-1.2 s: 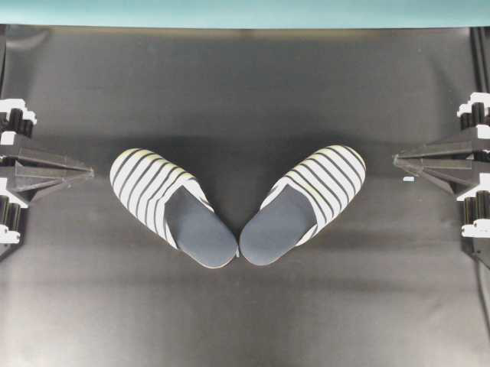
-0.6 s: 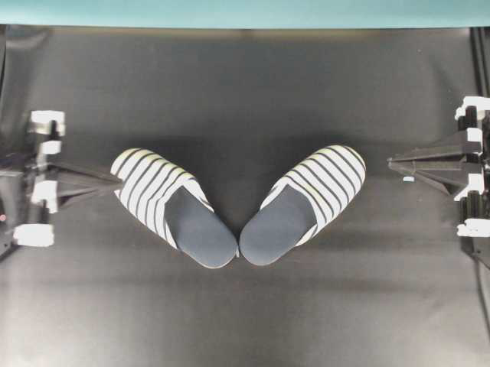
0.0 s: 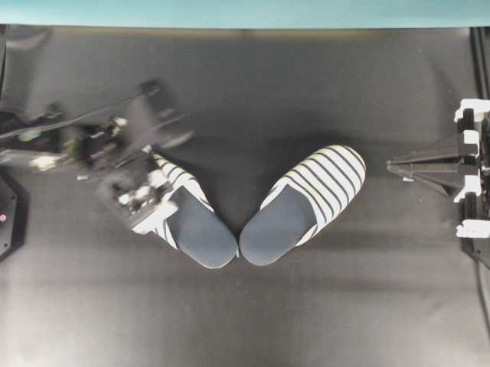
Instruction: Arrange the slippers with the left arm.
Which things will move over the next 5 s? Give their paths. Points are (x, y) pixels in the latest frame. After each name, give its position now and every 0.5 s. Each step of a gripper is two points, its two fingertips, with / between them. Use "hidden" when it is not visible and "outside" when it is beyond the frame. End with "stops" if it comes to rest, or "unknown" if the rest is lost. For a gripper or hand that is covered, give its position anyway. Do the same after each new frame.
striped slipper: (171, 205) (171, 205) (171, 205) (179, 199) (192, 189) (199, 193) (205, 198) (211, 200) (215, 202) stops
robot's left gripper: (173, 175)/(176, 181) (164, 164)/(190, 202) (154, 162)/(180, 195) (168, 174)/(171, 179) (201, 153)/(202, 158) (210, 160)/(211, 165) (215, 164)/(215, 169) (220, 167)/(221, 172) (221, 157)/(221, 202) (263, 161)/(251, 207) (317, 162)/(295, 207)

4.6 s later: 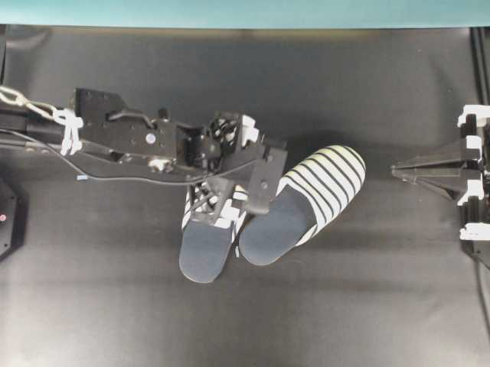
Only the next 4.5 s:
striped slipper: (217, 205) (217, 205) (217, 205) (217, 205) (216, 206) (215, 207) (212, 210) (208, 213) stops
striped slipper: (305, 203) (305, 203) (309, 198) (313, 188) (295, 182) (278, 176) (274, 184) (273, 196) (272, 200) (273, 205)
robot's left gripper: (263, 154)/(252, 201) (324, 164)/(302, 207) (331, 174)/(318, 201) (325, 152)/(326, 157) (294, 146)/(295, 151) (281, 150)/(282, 155) (273, 159)/(274, 163) (281, 167)/(281, 171) (279, 168)/(280, 177) (279, 154)/(285, 201)

